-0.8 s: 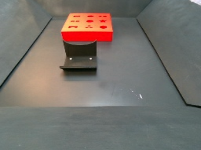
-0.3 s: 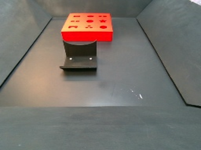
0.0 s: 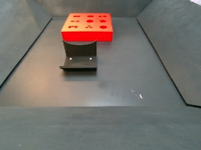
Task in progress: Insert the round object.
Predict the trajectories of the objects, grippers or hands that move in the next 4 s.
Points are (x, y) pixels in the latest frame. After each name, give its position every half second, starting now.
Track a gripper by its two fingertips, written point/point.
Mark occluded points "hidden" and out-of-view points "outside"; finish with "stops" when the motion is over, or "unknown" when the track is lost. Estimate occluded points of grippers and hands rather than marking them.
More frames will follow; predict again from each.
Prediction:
green cylindrical peg: hidden hidden (91, 1) (90, 4) (89, 7) (89, 9) (89, 11) (89, 15) (90, 19)
robot gripper: outside outside outside outside outside outside (84, 9)/(93, 8) (85, 13)/(93, 13) (86, 18)/(93, 17)

